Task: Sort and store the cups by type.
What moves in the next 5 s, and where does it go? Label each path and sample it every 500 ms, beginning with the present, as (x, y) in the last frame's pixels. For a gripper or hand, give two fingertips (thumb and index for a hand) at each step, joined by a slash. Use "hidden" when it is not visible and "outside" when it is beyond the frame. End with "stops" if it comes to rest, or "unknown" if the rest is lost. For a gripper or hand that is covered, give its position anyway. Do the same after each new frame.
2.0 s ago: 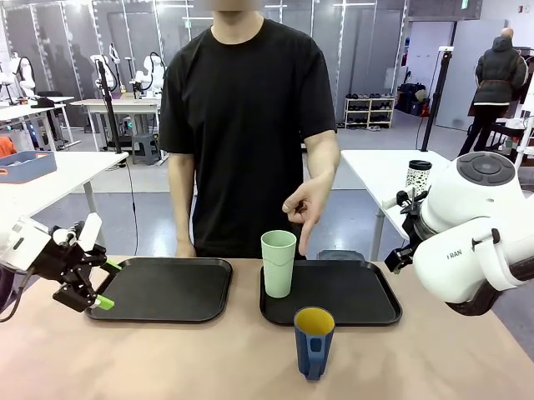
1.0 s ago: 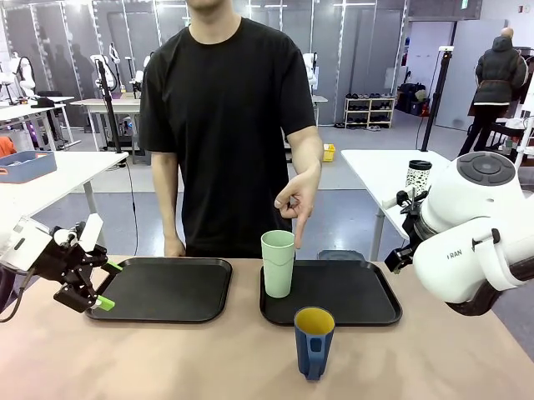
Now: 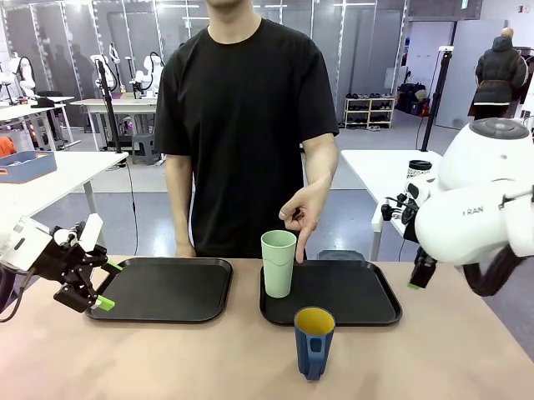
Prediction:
hand on the right: (282, 217)/(300, 262) (284, 221)/(301, 266) (284, 223)/(300, 269) (285, 225)/(301, 271) (287, 225)/(302, 271) stops
robot's right gripper: (425, 253)/(417, 285) (424, 253)/(422, 286) (430, 259)/(430, 293) (419, 297)/(427, 333) (407, 312)/(419, 348) (386, 305)/(396, 340) (370, 313)/(379, 351) (362, 315)/(376, 352) (360, 311)/(374, 347) (357, 313)/(371, 348) (342, 317)/(357, 352)

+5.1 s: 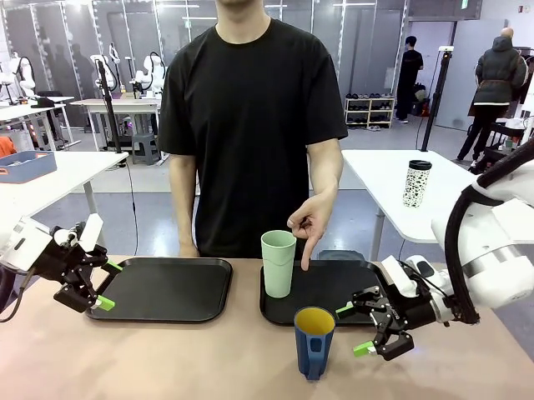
blue mug with yellow interior: (314, 342) (314, 342) (314, 342) (314, 342) (314, 342) (314, 342) (312, 341) (309, 337) (293, 331) (268, 320) (248, 310)
hand on the right: (290, 226)/(305, 270) (290, 226)/(304, 271) (290, 227)/(304, 272) (290, 228)/(304, 272) (290, 228)/(304, 272) (290, 228)/(304, 272) (295, 228)/(305, 262) (305, 228)/(307, 245) (307, 247)/(311, 260) (309, 262)/(316, 275) (311, 264)/(318, 277)
robot's right gripper: (339, 317)/(354, 353) (325, 322)/(340, 357) (315, 323)/(330, 357) (306, 328)/(322, 362) (300, 332)/(317, 365) (295, 330)/(312, 363) (292, 332)/(308, 362) (290, 332)/(301, 354) (283, 328)/(294, 354) (249, 305)/(253, 330) (230, 302)/(234, 327)

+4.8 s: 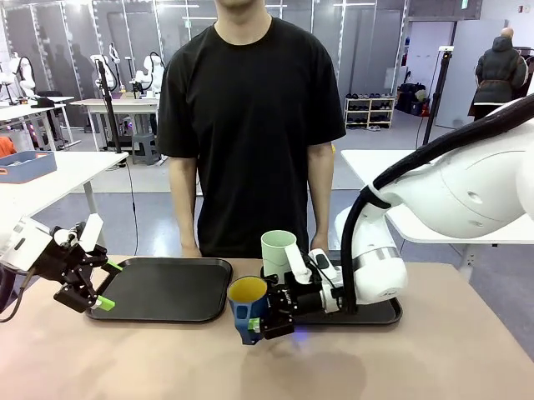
blue mug with yellow interior: (248, 309) (249, 311) (223, 300) (201, 292) (188, 286) (177, 283) (180, 290) (184, 285) (186, 277) (182, 275) (181, 277)
robot's right gripper: (232, 301)/(235, 326) (235, 301)/(238, 326) (217, 299)/(218, 323) (186, 273)/(183, 295) (175, 265)/(169, 286) (168, 271)/(160, 292) (169, 283)/(159, 306) (182, 267)/(172, 288) (182, 264)/(170, 284) (181, 260)/(168, 278) (180, 270)/(166, 287)

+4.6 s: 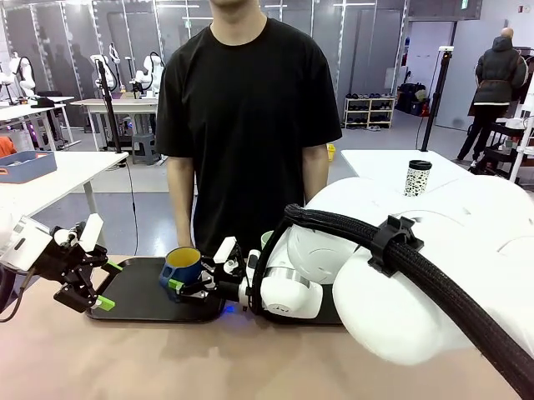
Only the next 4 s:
robot's right gripper: (181, 261)/(168, 279) (180, 271)/(167, 288) (182, 272)/(168, 288) (184, 271)/(168, 290) (189, 269)/(171, 290) (191, 268)/(173, 289) (196, 273)/(178, 294) (216, 272)/(198, 292) (230, 293)/(212, 316)

